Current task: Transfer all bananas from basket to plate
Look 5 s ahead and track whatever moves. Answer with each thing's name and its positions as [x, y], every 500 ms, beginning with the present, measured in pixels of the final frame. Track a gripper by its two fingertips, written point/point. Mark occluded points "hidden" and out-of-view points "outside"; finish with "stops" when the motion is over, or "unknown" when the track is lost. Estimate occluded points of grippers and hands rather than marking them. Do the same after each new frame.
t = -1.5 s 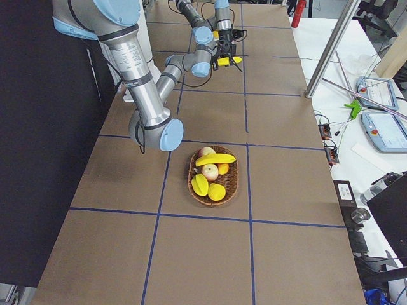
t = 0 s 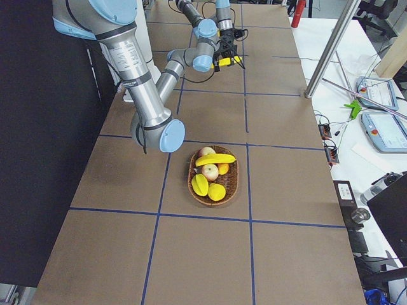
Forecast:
yellow banana: [229, 61] [226, 53] [223, 45] [222, 37] [223, 34] [221, 37] stops
robot's left gripper: [229, 67]/[232, 66] [233, 61]/[236, 61] [226, 50]/[229, 51] [225, 36]/[228, 38] [226, 35]/[228, 37] [225, 33]/[228, 36] [227, 20]/[232, 24] [230, 18]/[235, 21] stops
robot's right gripper: [216, 55]/[218, 70] [223, 65]/[224, 80] [226, 91]/[228, 106] [225, 110]/[230, 124] [226, 112]/[230, 126] [226, 112]/[231, 126] [224, 114]/[229, 129] [217, 134]/[222, 148] [209, 152]/[213, 166] [206, 155]/[208, 167] [205, 157]/[207, 167]

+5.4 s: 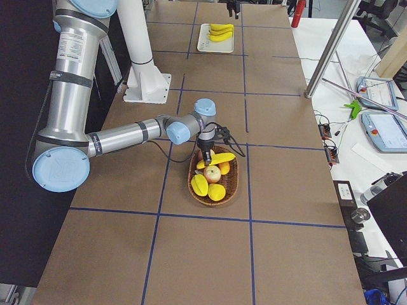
yellow banana: [216, 159] [223, 140] [230, 121] [235, 103] [232, 88] [228, 74] [225, 61] [224, 58] [225, 58] [224, 53] [223, 47]
robot's left gripper: [231, 18]/[236, 20] [230, 20]/[236, 22] [227, 30]/[231, 31] [227, 41]/[231, 42] [225, 51]/[231, 50] [227, 55]/[236, 53] [227, 60]/[235, 58] [226, 64]/[232, 62] [229, 63]/[232, 62] [234, 56]/[237, 56] [231, 42]/[234, 42]
robot's right gripper: [205, 159]/[207, 165] [210, 151]/[212, 156] [223, 128]/[224, 134] [225, 99]/[227, 104] [224, 78]/[226, 84] [218, 67]/[220, 73] [213, 62]/[214, 67] [212, 60]/[213, 65] [212, 53]/[214, 66] [220, 65]/[220, 80] [225, 89]/[227, 103]

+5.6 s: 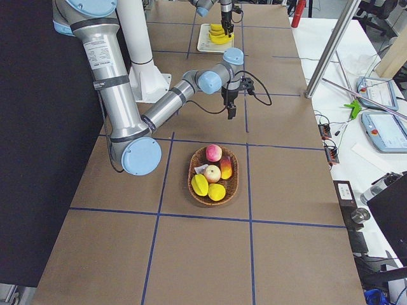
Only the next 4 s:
robot's left gripper: [227, 37]/[229, 38] [226, 26]/[230, 31] [230, 13]/[230, 17] outside/[226, 5] outside outside outside stops
robot's right gripper: [226, 105]/[230, 118] [227, 113]/[232, 127] [228, 136]/[236, 150] [226, 154]/[237, 169] [216, 178]/[223, 199] [216, 186]/[218, 208] stops

